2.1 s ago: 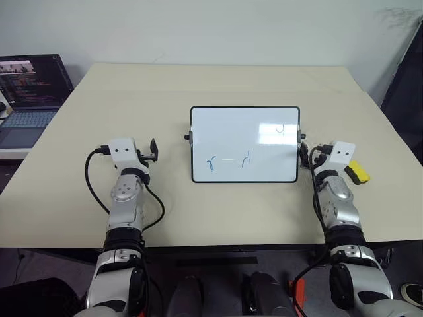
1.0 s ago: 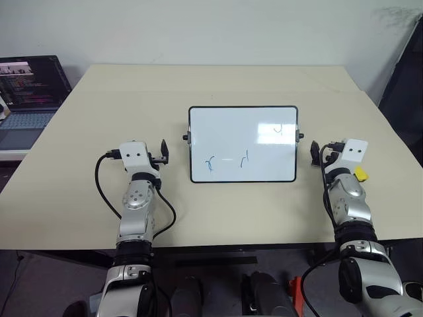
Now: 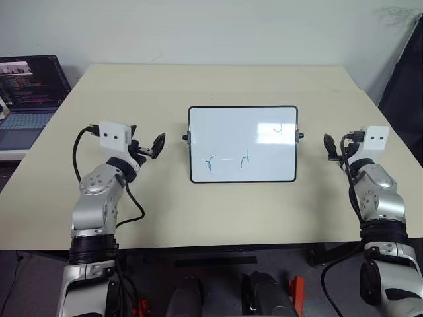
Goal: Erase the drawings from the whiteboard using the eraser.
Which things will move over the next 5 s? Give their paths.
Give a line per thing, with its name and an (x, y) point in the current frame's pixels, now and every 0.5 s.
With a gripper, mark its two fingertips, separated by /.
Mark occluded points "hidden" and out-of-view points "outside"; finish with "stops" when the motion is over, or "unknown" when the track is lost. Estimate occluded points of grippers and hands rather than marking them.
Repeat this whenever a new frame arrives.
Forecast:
yellow and black eraser: hidden hidden (354, 171) (354, 171) (354, 170) (351, 166) (333, 154) (284, 138) (229, 140) (207, 141) (210, 155)
left gripper: (165, 133)/(136, 126) (179, 137)/(155, 122) (208, 165)/(193, 143) (240, 185)/(229, 160) (239, 189)/(228, 165) (235, 186)/(223, 163) (209, 172)/(193, 153) (158, 172)/(136, 159) (162, 173)/(143, 155) stops
right gripper: (325, 133)/(360, 131) (327, 133)/(360, 130) (333, 142)/(364, 135) (342, 165)/(367, 154) (344, 166)/(364, 159) (346, 167)/(357, 162) (328, 156)/(339, 148) (279, 142)/(289, 131) (226, 144)/(232, 132) (204, 147)/(208, 134) (207, 161)/(210, 148)

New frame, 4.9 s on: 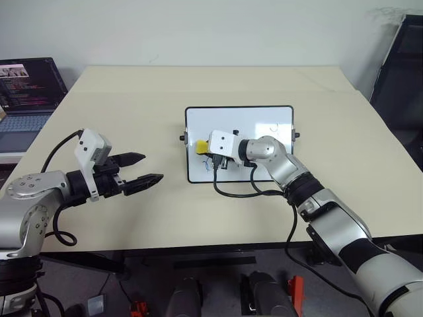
yellow and black eraser: (209, 149) (213, 173) (217, 156) (224, 151) (219, 173) (217, 175) (240, 167) (288, 149) (305, 137) (300, 137) (275, 140)
left gripper: (164, 175)/(146, 157) (164, 172)/(146, 153) (163, 169)/(145, 151) (165, 167)/(147, 148) (168, 168)/(150, 149) (170, 170)/(152, 151) (175, 171)/(158, 150) (183, 170)/(167, 146) (183, 169)/(167, 143) stops
right gripper: (206, 155)/(210, 141) (210, 179)/(211, 165) (215, 163)/(216, 149) (222, 157)/(222, 144) (218, 180)/(215, 166) (216, 182)/(214, 168) (236, 173)/(238, 159) (285, 155)/(288, 141) (301, 144)/(305, 130) (296, 144)/(300, 129) (271, 146)/(275, 132)

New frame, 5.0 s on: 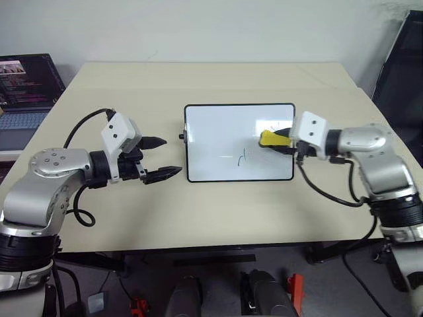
yellow and black eraser: (274, 140) (256, 142) (251, 144) (252, 166) (249, 163) (247, 160) (246, 170) (262, 165) (302, 148) (325, 136) (316, 127)
right gripper: (270, 147)/(274, 132) (253, 148)/(256, 134) (248, 150)/(251, 137) (248, 172)/(251, 158) (245, 169)/(247, 156) (244, 166)/(246, 153) (244, 177)/(245, 162) (258, 172)/(260, 158) (298, 155)/(301, 141) (320, 143)/(325, 128) (311, 133)/(317, 119)

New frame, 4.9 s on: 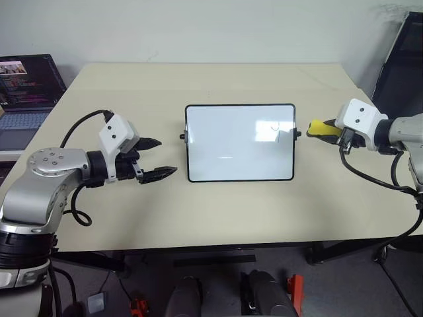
yellow and black eraser: (322, 130) (291, 113) (280, 132) (269, 151) (283, 127) (288, 128) (280, 151) (338, 104) (348, 166) hidden (353, 168)
left gripper: (177, 168)/(162, 143) (180, 168)/(165, 143) (180, 168)/(165, 143) (180, 168)/(165, 143) (181, 168)/(166, 143) (181, 168)/(166, 143) (182, 169)/(166, 144) (182, 169)/(167, 144) (194, 170)/(180, 144) (178, 139)/(156, 117) (149, 133)/(120, 127)
right gripper: (317, 137)/(323, 122) (287, 119)/(294, 105) (276, 138)/(282, 124) (265, 157)/(270, 143) (279, 131)/(286, 119) (284, 133)/(291, 120) (277, 157)/(281, 144) (331, 111)/(344, 97) (342, 167)/(356, 158) (309, 151)/(330, 141) (297, 143)/(323, 137)

